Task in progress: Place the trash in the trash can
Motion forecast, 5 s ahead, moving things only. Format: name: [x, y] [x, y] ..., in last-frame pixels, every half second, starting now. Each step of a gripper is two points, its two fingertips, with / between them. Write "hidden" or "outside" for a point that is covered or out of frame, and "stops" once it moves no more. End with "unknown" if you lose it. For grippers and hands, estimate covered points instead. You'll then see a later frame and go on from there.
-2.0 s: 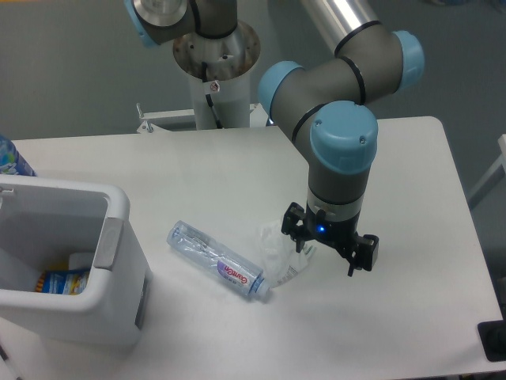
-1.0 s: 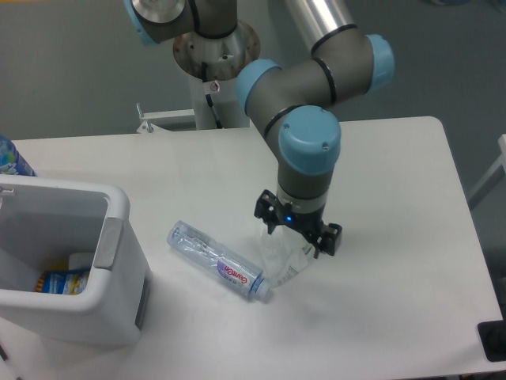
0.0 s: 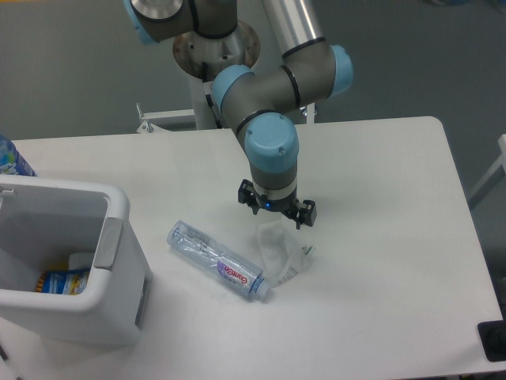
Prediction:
crumpled white plastic wrapper: [283, 253] [283, 253] [282, 254] [278, 257] [281, 264] [266, 271] [217, 275] [121, 265] [64, 258] [64, 268] [73, 277]
gripper: [299, 224]/[259, 210] [294, 230]/[266, 220] [288, 230]/[277, 227] [283, 230]/[283, 230] [296, 228]/[296, 228] [286, 236]/[286, 236] [243, 235]/[243, 235] [152, 222]/[152, 222] [90, 217]/[89, 217] [87, 220]/[43, 202] [185, 248]/[134, 235]

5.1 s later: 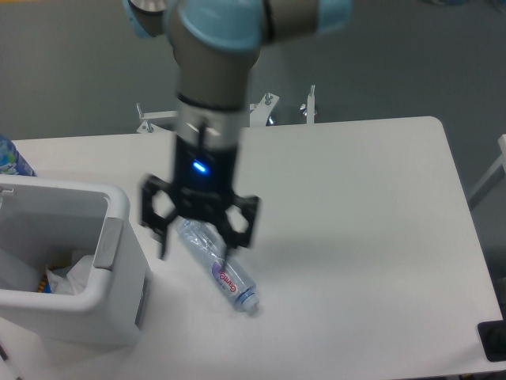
clear plastic water bottle: [217, 263] [217, 263] [217, 263] [217, 263] [217, 263] [217, 263] [217, 262] [216, 262] [216, 262] [215, 263] [215, 275]
gripper: [211, 260]/[158, 249] [289, 282]/[241, 280] [283, 292]/[241, 293] [285, 303]/[245, 313] [280, 300]/[244, 315] [273, 292]/[241, 306] [277, 293]/[247, 308] [272, 293]/[248, 305] [262, 292]/[248, 299] [257, 295]/[251, 298] [257, 307]/[253, 309]

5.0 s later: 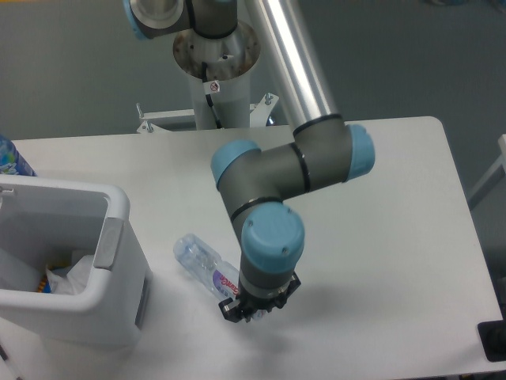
clear plastic water bottle: [215, 275] [215, 298] [195, 293] [173, 263] [130, 239] [67, 224] [58, 249] [65, 275] [63, 283] stops
gripper: [257, 307]/[253, 309] [263, 315]/[259, 316] [232, 291]/[229, 291] [210, 245]/[208, 245] [176, 191]/[173, 190] [93, 187]/[90, 187] [76, 235]/[67, 233] [85, 255]/[33, 241] [157, 257]/[84, 236] [320, 248]/[256, 244] [353, 255]/[303, 240]

